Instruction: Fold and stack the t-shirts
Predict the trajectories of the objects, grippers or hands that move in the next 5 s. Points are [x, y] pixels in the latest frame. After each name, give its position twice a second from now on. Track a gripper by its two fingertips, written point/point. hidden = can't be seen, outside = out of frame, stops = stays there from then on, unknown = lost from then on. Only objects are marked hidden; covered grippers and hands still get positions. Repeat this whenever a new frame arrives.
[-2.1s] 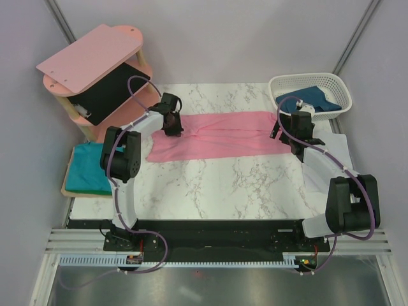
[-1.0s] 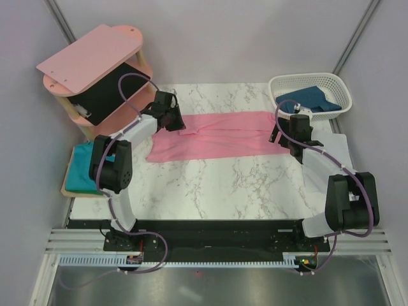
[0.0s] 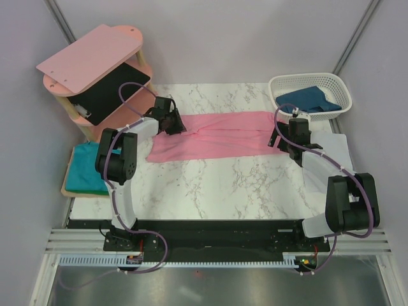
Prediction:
pink t-shirt: [217, 136] [217, 136] [217, 136] [217, 136] [217, 136] [221, 138] [228, 140] [229, 138] [229, 138] [232, 145] [222, 157]
robot's left gripper: [182, 131]/[185, 129] [186, 124]/[186, 124] [189, 111]/[202, 105] [166, 144]/[183, 137] [160, 168]/[178, 161] [162, 154]/[180, 148] [170, 130]/[188, 126] [163, 147]/[181, 143] [162, 156]/[180, 152] [168, 137]/[185, 133] [172, 128]/[189, 125]
robot's right gripper: [272, 141]/[291, 146] [271, 142]/[290, 147] [272, 141]/[291, 146] [266, 145]/[277, 147] [264, 142]/[264, 142] [261, 154]/[261, 154] [242, 181]/[242, 181] [255, 141]/[255, 141] [261, 138]/[261, 138] [260, 152]/[260, 152] [243, 176]/[243, 176]

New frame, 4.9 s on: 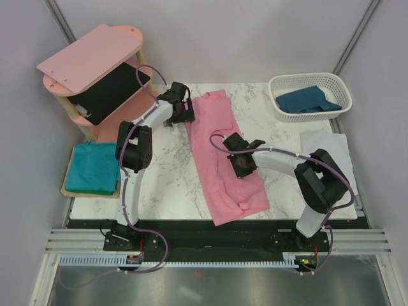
pink t-shirt: [222, 157] [222, 157] [222, 157] [220, 157] [212, 158] stops
robot's left gripper: [173, 126]/[191, 122] [164, 145]/[184, 141] [193, 187]/[211, 185] [190, 193]/[208, 191] [193, 192]/[211, 190] [213, 201]/[223, 201] [217, 215]/[227, 216] [219, 216]/[229, 216] [218, 214]/[229, 215] [219, 212]/[229, 213] [224, 212]/[224, 212]
robot's right gripper: [242, 176]/[242, 176] [247, 158]/[251, 157] [253, 166]/[262, 166] [253, 184]/[253, 184] [229, 191]/[229, 191] [234, 181]/[249, 181] [246, 173]/[261, 174] [247, 177]/[263, 178] [246, 179]/[262, 180] [245, 180]/[261, 181] [244, 181]/[260, 182]

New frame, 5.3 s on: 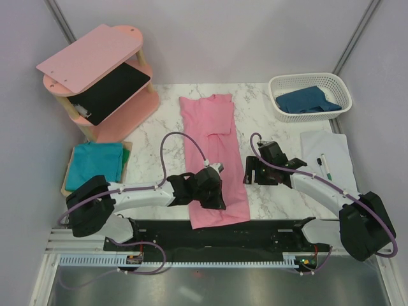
pink t-shirt: [214, 161] [212, 161] [211, 161] [211, 161] [211, 161] [211, 161] [213, 159] [211, 151] [211, 144] [212, 140] [212, 140]
robot's left gripper: [225, 207]/[225, 207] [215, 212]/[215, 212] [204, 219]/[218, 219] [186, 219]/[203, 219] [177, 225]/[191, 224] [181, 225]/[187, 225] [201, 216]/[201, 216] [200, 200]/[200, 200] [196, 170]/[196, 170] [197, 159]/[197, 159] [181, 151]/[201, 149]
robot's right gripper: [244, 182]/[260, 182] [242, 184]/[261, 185] [236, 191]/[252, 194] [237, 209]/[249, 212] [231, 214]/[240, 216] [233, 217]/[241, 219] [240, 221]/[240, 221] [234, 199]/[234, 199] [235, 167]/[235, 167] [235, 149]/[235, 149] [233, 134]/[254, 133]

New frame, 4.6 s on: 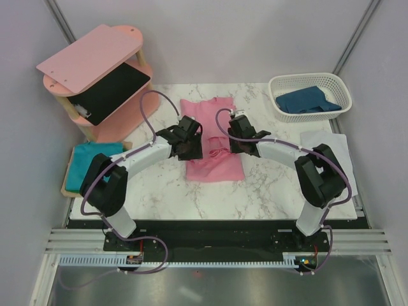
pink t-shirt: [212, 140] [212, 140] [212, 140] [211, 141] [210, 141] [208, 140] [206, 139] [205, 137] [205, 134] stops
robot's left gripper: [191, 158]/[201, 157] [178, 157]/[198, 155] [180, 173]/[195, 171] [184, 180]/[193, 178] [193, 184]/[193, 184] [185, 186]/[185, 186] [186, 154]/[186, 154] [181, 131]/[181, 131] [177, 118]/[187, 116] [166, 125]/[180, 122] [148, 165]/[164, 162]
robot's right gripper: [232, 147]/[238, 147] [236, 140]/[256, 140] [238, 172]/[252, 174] [231, 173]/[242, 175] [227, 185]/[227, 185] [234, 184]/[234, 184] [230, 146]/[230, 146] [226, 122]/[226, 122] [226, 115]/[229, 115] [227, 111]/[245, 112] [201, 150]/[218, 147]

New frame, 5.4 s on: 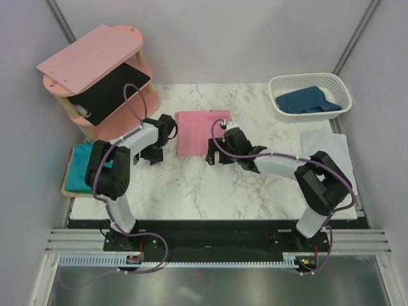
pink t-shirt: [205, 133] [205, 133] [205, 133] [205, 133] [205, 133] [205, 133] [205, 133] [205, 132] [207, 130] [203, 131] [191, 136]
folded teal t-shirt: [94, 167] [94, 167] [94, 168] [103, 167] [122, 164] [139, 161] stops
folded green t-shirt: [98, 170] [98, 170] [97, 171] [105, 170] [122, 167] [138, 164] stops
tan board: [96, 170] [96, 170] [96, 170] [104, 170] [121, 167] [137, 165] stops
robot's left gripper: [135, 163]/[150, 164] [127, 156]/[137, 159] [119, 157]/[128, 161] [123, 162]/[123, 162] [154, 151]/[154, 151] [157, 143]/[170, 145] [170, 140]/[182, 138] [178, 144]/[190, 142] [177, 140]/[188, 137] [188, 136]/[188, 136] [179, 129]/[179, 129]
robot's right gripper: [207, 158]/[224, 156] [220, 151]/[237, 151] [222, 151]/[237, 152] [228, 151]/[243, 152] [228, 153]/[243, 154] [229, 156]/[244, 158] [229, 161]/[245, 163] stops

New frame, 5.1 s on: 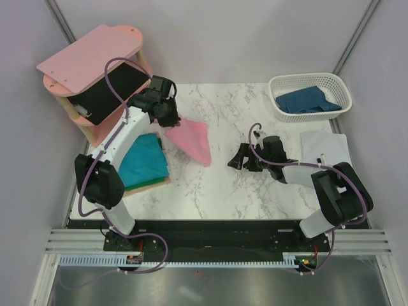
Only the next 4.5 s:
pink t-shirt: [189, 137] [180, 136] [172, 138] [166, 138] [165, 138] [161, 139] [153, 145] [150, 154] [145, 158] [142, 159]
robot's left gripper: [178, 124]/[178, 124] [174, 124]/[174, 124] [159, 123]/[159, 123] [158, 124]/[158, 124] [157, 124]/[157, 124] [150, 122]/[150, 122] [142, 132]/[142, 132] [130, 162]/[130, 162] [118, 162]/[118, 162] [116, 168]/[116, 168]
robot's right gripper: [229, 164]/[242, 166] [220, 166]/[229, 170] [202, 169]/[206, 176] [188, 168]/[193, 175] [179, 163]/[187, 166] [181, 161]/[186, 162] [183, 162]/[194, 163] [180, 160]/[193, 161] [170, 154]/[180, 156] [155, 145]/[162, 145]

